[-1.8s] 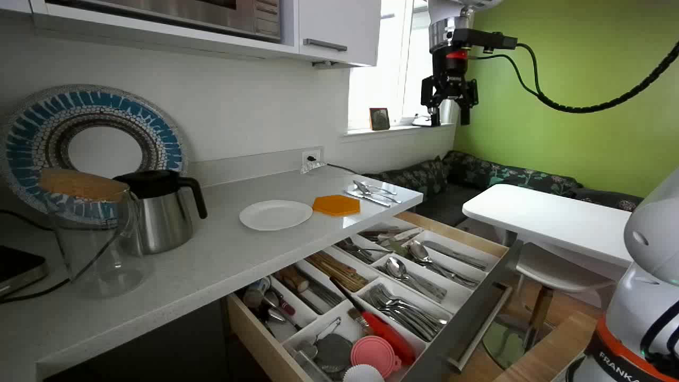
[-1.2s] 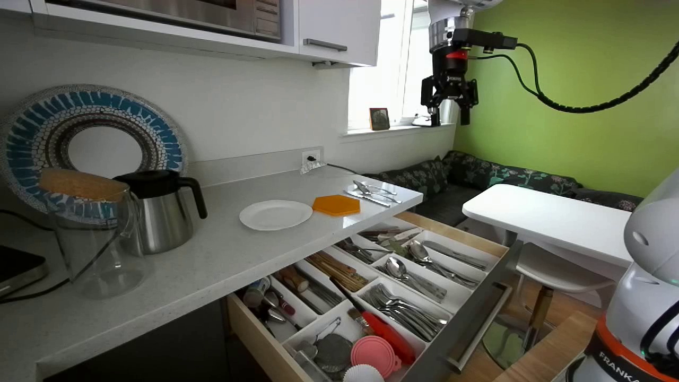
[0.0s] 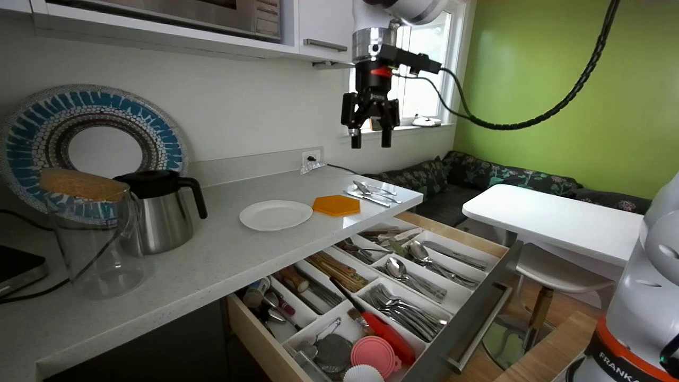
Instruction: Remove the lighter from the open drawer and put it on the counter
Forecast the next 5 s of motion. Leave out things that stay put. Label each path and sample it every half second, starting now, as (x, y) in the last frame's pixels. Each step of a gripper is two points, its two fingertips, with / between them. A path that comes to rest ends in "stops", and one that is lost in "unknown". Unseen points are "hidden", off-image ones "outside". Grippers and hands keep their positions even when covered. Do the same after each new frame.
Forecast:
gripper: (386, 148)/(359, 149) (360, 168)/(330, 166) (357, 170)/(328, 168) (360, 220)/(328, 225) (380, 269)/(347, 278) (396, 289)/(366, 300) (398, 292)/(367, 302) (392, 285)/(363, 294) (375, 290)/(354, 297) (364, 301)/(354, 305) (366, 307)/(353, 312)

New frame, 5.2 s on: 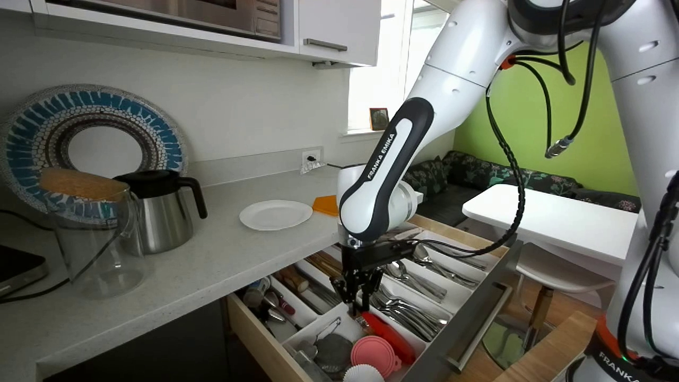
red long-neck lighter: (379, 328) (376, 329) (374, 323) (373, 303) (372, 276) (369, 251) (357, 235) (345, 219) (330, 204) (306, 193) (278, 203)
gripper: (365, 309)/(353, 314) (362, 309)/(354, 313) (362, 306)/(356, 309) (360, 283)/(354, 286) (360, 261)/(354, 264) (354, 223)/(349, 226) (324, 190)/(319, 192) (326, 192)/(321, 194) (319, 182)/(314, 184) (296, 170)/(290, 171) (270, 184)/(264, 186)

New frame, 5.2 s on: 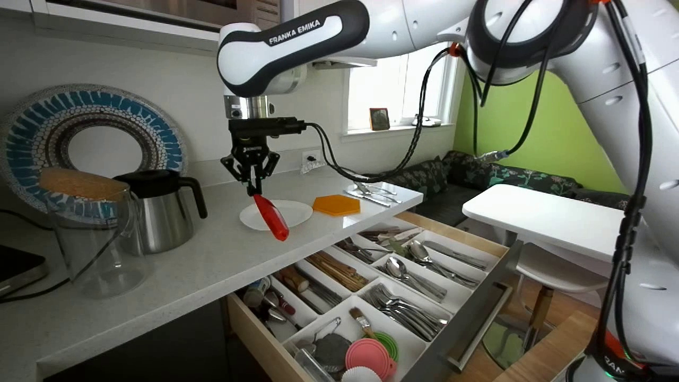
red long-neck lighter: (265, 210) (257, 214) (249, 219) (252, 222) (246, 232) (242, 238) (222, 247) (215, 249) stops
gripper: (260, 192)/(253, 194) (249, 202)/(242, 204) (247, 203)/(240, 204) (250, 207)/(244, 208) (245, 215)/(238, 216) (241, 223)/(234, 224) (243, 224)/(226, 226) (243, 214)/(211, 217) (232, 202)/(199, 208) (238, 194)/(214, 205) (241, 189)/(228, 203)

